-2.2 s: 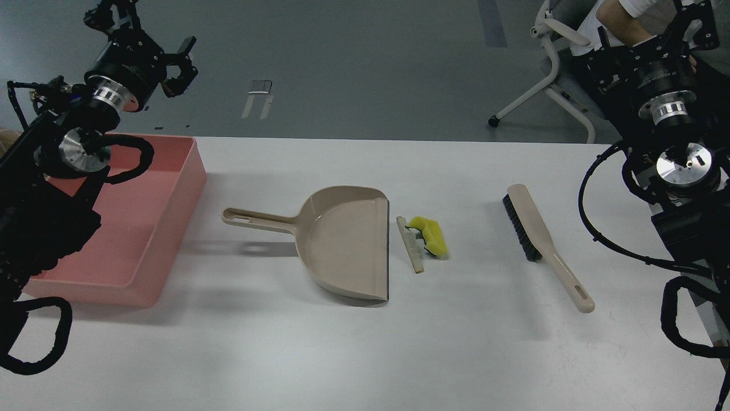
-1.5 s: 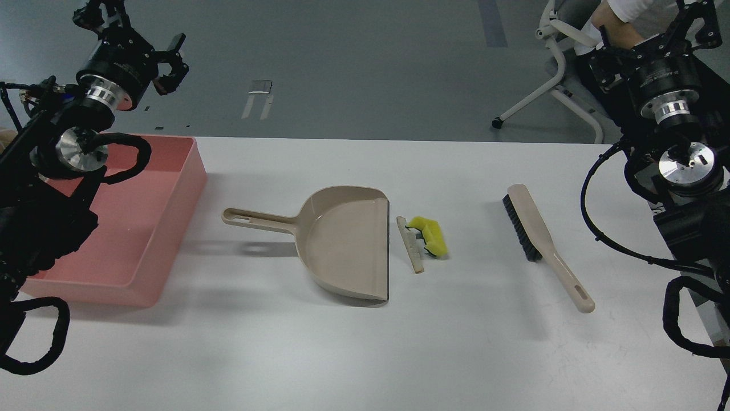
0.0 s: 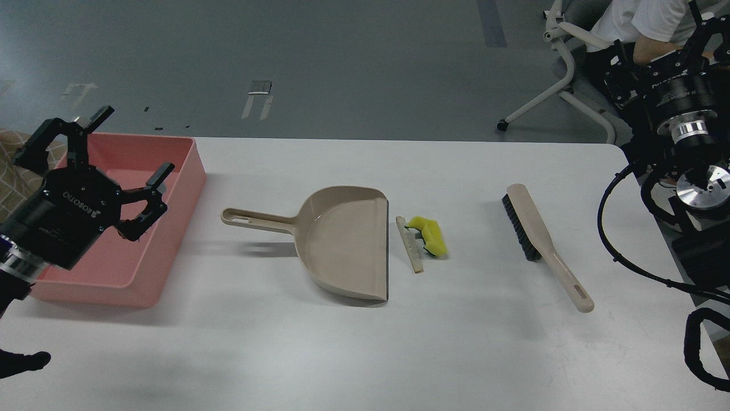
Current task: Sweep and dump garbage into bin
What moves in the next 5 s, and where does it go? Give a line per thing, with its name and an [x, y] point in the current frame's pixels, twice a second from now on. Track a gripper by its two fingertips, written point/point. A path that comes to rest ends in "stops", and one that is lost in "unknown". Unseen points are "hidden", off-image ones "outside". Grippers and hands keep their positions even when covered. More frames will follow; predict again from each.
beige dustpan: [333, 239] [333, 239] [333, 239] [333, 239] [333, 239] [333, 239] [333, 239] [333, 239] [334, 238] [341, 233] [347, 227]
robot's left gripper: [111, 126]/[167, 175] [143, 185]/[177, 226] [175, 197]/[193, 235] [237, 213]/[234, 243] [247, 224]/[242, 257] [245, 212]/[242, 241] [255, 203]/[253, 231] [254, 204]/[252, 225] [254, 205]/[253, 222] [256, 206]/[255, 217] [264, 209]/[263, 211]
robot's right gripper: [694, 5]/[624, 39] [697, 16]/[628, 49] [698, 17]/[629, 51] [693, 17]/[625, 51] [693, 25]/[626, 58] [693, 26]/[626, 59] [693, 28]/[626, 61] [692, 31]/[626, 63] stops

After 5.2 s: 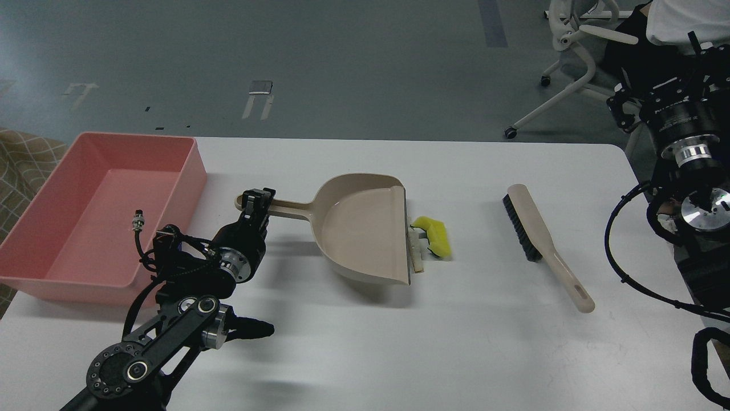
beige dustpan: [350, 225] [352, 188] [363, 172] [364, 182] [356, 203] [349, 221] [352, 222] [352, 220] stops
robot's left gripper: [271, 193]/[270, 195] [268, 162]/[267, 164] [276, 140]/[276, 141] [280, 138]/[280, 139] [267, 162]/[267, 163] [271, 176]/[271, 177] [272, 178]/[272, 179] [272, 178]/[272, 179] [276, 178]/[276, 178] [276, 177]/[276, 178] [271, 173]/[271, 174]
robot's right gripper: [693, 35]/[626, 67] [700, 20]/[640, 63] [707, 14]/[652, 62] [639, 57]/[644, 98] [589, 137]/[621, 153] [570, 195]/[605, 198] [567, 219]/[600, 222] [537, 241]/[570, 243] [526, 247]/[558, 249] [539, 263]/[571, 266] [541, 263]/[569, 265]

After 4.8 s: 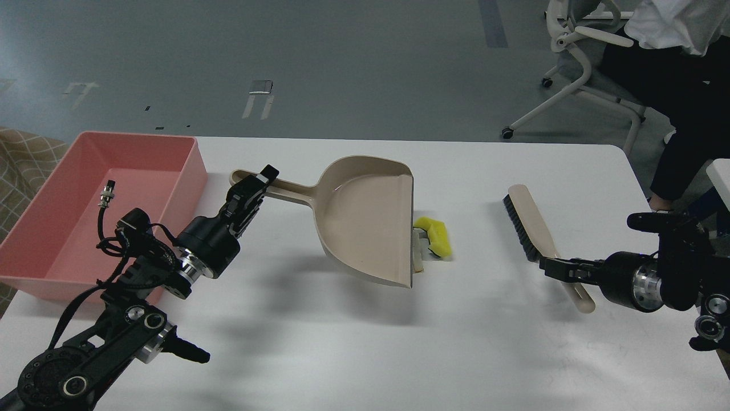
beige dustpan: [354, 216] [354, 213] [354, 213] [356, 211] [348, 217] [340, 223] [331, 228] [325, 232] [327, 235] stops
beige hand brush with black bristles: [542, 241] [542, 241] [542, 241] [542, 241] [544, 229] [547, 217] [531, 225] [516, 236] [500, 245] [472, 247] [433, 250]
yellow and green sponge: [433, 236] [433, 236] [433, 236] [433, 236] [433, 236] [433, 236] [433, 236] [433, 236] [433, 236] [427, 237] [396, 240]
piece of white bread: [413, 244] [413, 244] [413, 244] [413, 244] [413, 244] [413, 244] [413, 244] [413, 244] [413, 244] [408, 245] [381, 250]
robot's left gripper: [273, 174]/[273, 175] [273, 172]/[272, 173] [273, 172]/[273, 173] [273, 170]/[273, 171] [271, 173]/[271, 173] [262, 185]/[262, 185] [243, 200]/[243, 200] [247, 201]/[247, 201] [249, 201]/[248, 202] [256, 207]/[255, 207] [256, 203]/[256, 203]
robot's right gripper: [541, 265]/[570, 267] [544, 262]/[571, 264] [538, 260]/[559, 261] [540, 264]/[557, 265] [548, 268]/[549, 268] [555, 241]/[555, 241] [525, 253]/[525, 253] [521, 263]/[521, 263] [505, 263]/[505, 263] [479, 271]/[479, 271] [440, 274]/[440, 274]

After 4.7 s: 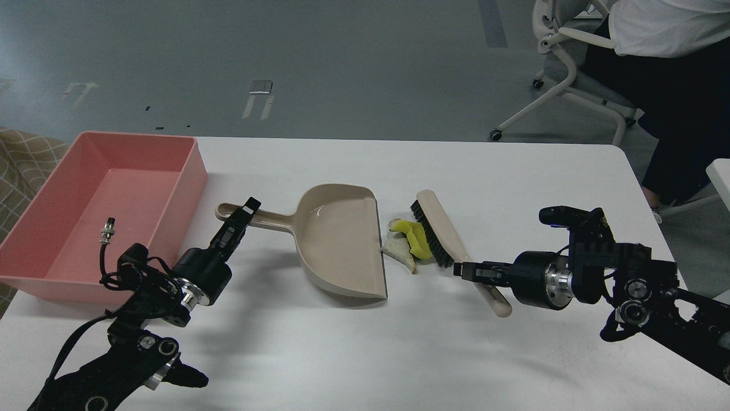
beige dustpan: [330, 237] [331, 236] [330, 234] [326, 227] [332, 191] [247, 153] [119, 160] [82, 166] [45, 173] [38, 168] [38, 176]
beige hand brush with black bristles: [453, 248] [415, 251] [381, 222] [448, 166] [507, 183] [516, 201] stops
yellow and green sponge: [414, 239] [379, 242] [343, 237] [347, 235] [356, 199] [275, 156] [148, 160] [110, 166] [74, 171] [78, 176] [88, 200]
piece of white bread: [398, 248] [365, 251] [337, 257] [335, 250] [344, 217] [267, 176] [141, 185] [100, 191] [61, 197] [60, 198] [65, 212]
robot's left gripper: [256, 205]/[255, 206] [258, 202]/[257, 202] [256, 200]/[256, 200] [249, 196]/[249, 196] [237, 157]/[237, 158] [138, 139]/[138, 140] outside outside outside outside outside
robot's right gripper: [457, 272]/[457, 272] [412, 277]/[412, 277] [387, 250]/[387, 250] [460, 194]/[460, 194] [514, 215]/[514, 215] [518, 227]/[518, 227] [517, 226]/[517, 226] [520, 225]/[520, 225] [518, 225]/[518, 225] [515, 225]/[515, 225] [513, 229]/[513, 229]

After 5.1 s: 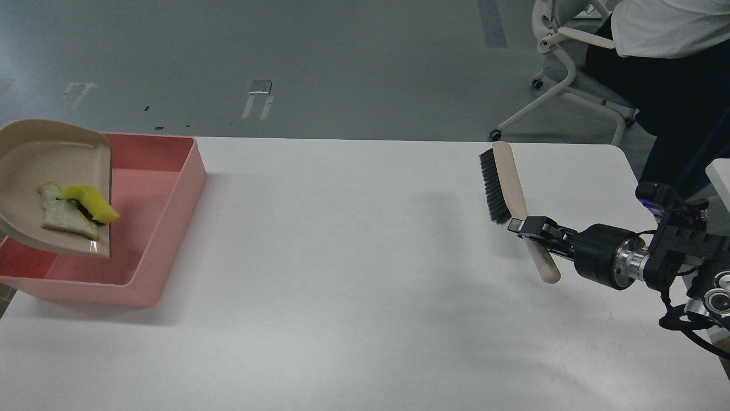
beige dustpan: [38, 178] [46, 154] [96, 114] [224, 179] [309, 206] [347, 213] [357, 225] [362, 230] [358, 234] [341, 237] [332, 237]
beige hand brush with black bristles: [512, 204] [509, 203] [522, 200] [563, 200] [597, 204] [598, 210] [592, 209] [589, 211] [586, 211] [583, 210] [578, 210]
yellow and green sponge: [89, 204] [138, 243] [138, 243] [138, 243] hidden hidden [138, 243] [138, 243] [138, 243] hidden hidden
piece of white bread: [66, 215] [144, 241] stops
robot's left gripper: outside outside outside [121, 145]/[121, 147] [218, 171]/[218, 173] [271, 180]/[271, 181] [283, 188]/[282, 192] [286, 194]/[283, 201] [293, 193]/[286, 207] [270, 190]/[259, 210] [264, 190]/[252, 210]
robot's right gripper: [509, 230]/[509, 230] [506, 229]/[506, 229] [524, 225]/[524, 225] [565, 226]/[565, 226] [599, 229]/[599, 229] [597, 235]/[597, 235] [590, 235]/[590, 235] [590, 235]/[590, 235] [588, 236]/[588, 236] [584, 235]/[584, 235] [579, 235]/[579, 235]

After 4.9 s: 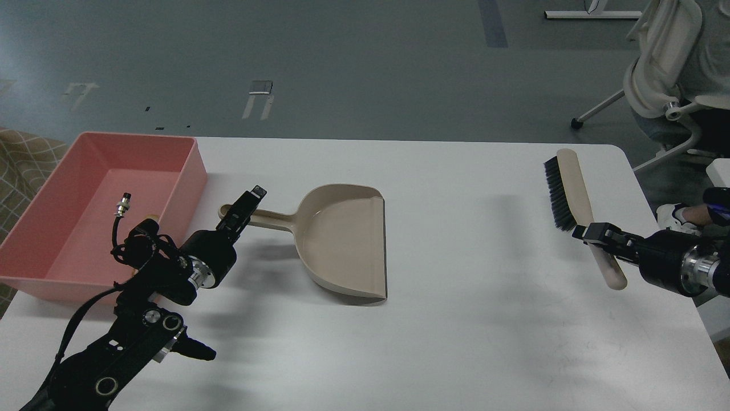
beige dustpan: [332, 237] [334, 234] [342, 233] [350, 235] stops
beige hand brush with black bristles: [578, 210] [577, 209] [577, 209] [577, 209] [574, 210] [572, 210] [570, 211] [575, 218] [585, 227] [604, 245] [605, 250]
robot's left gripper: [263, 191]/[251, 211] [287, 185]/[277, 206] [318, 189]/[309, 211] [321, 186]/[313, 209] [287, 195]/[275, 215] [265, 201]/[247, 216] [246, 200]/[224, 212] [242, 168]/[219, 180] [202, 65]/[195, 95] [190, 59]/[196, 95] [198, 68]/[205, 104]
robot's right gripper: [579, 235]/[579, 235] [577, 235]/[577, 235] [578, 234]/[578, 234] [579, 235]/[579, 235] [574, 235]/[574, 235] [573, 235]/[573, 235] [570, 235]/[570, 235] [576, 242]/[576, 242] [589, 252]/[589, 252] [605, 269]/[605, 269] [599, 271]/[610, 277]

